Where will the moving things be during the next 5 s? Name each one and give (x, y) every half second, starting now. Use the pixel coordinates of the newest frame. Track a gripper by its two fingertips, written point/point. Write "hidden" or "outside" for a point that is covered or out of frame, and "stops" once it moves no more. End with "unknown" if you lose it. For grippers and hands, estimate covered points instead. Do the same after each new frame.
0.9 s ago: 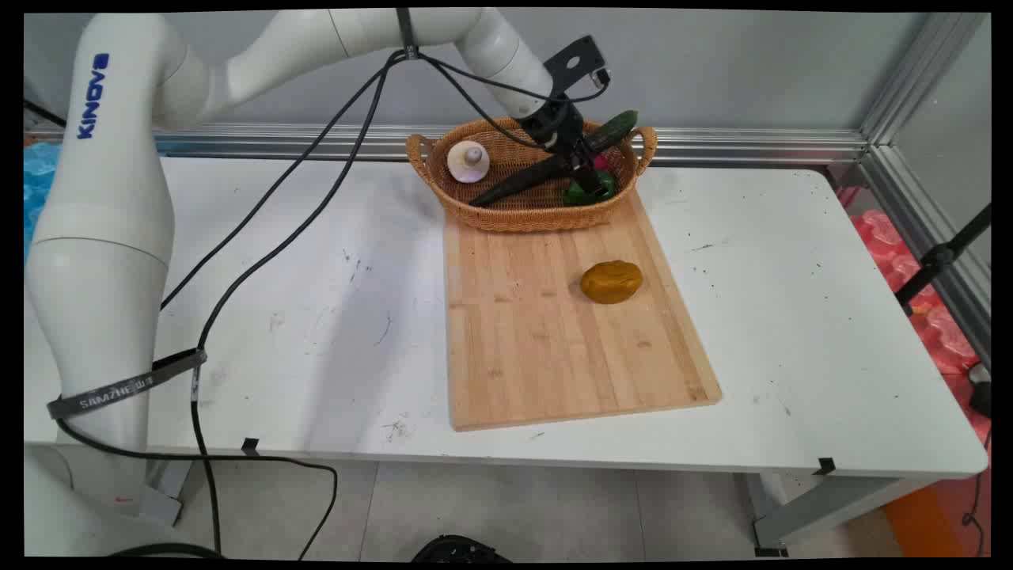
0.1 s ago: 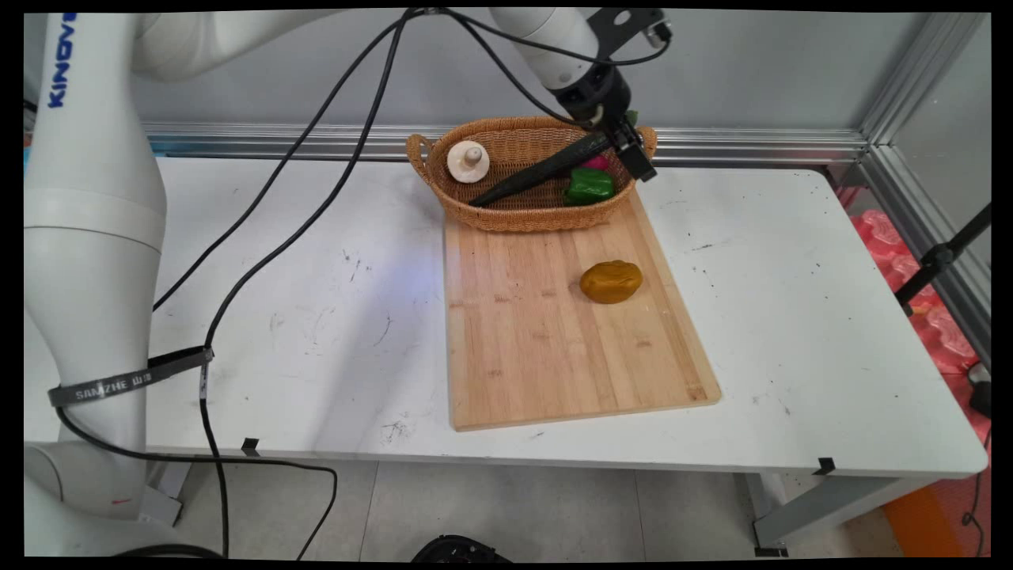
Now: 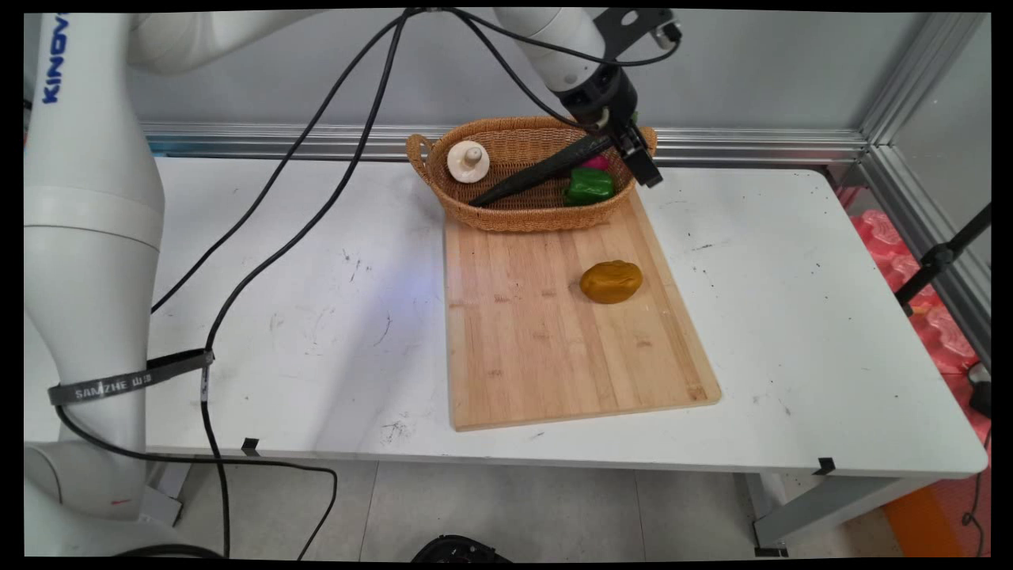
yellow-brown potato: (611, 282) (611, 282) (611, 282) (611, 282) (611, 282) (612, 284) (630, 265) (638, 207) (588, 178) (561, 173) (539, 172)
gripper: (654, 184)/(641, 165) (641, 231)/(630, 208) (616, 272)/(608, 247) (617, 286)/(609, 259) (619, 299)/(609, 271) (618, 298)/(609, 273) (634, 278)/(625, 254) (644, 220)/(633, 197) (592, 189)/(583, 168) (565, 184)/(558, 164) (542, 183)/(536, 163)

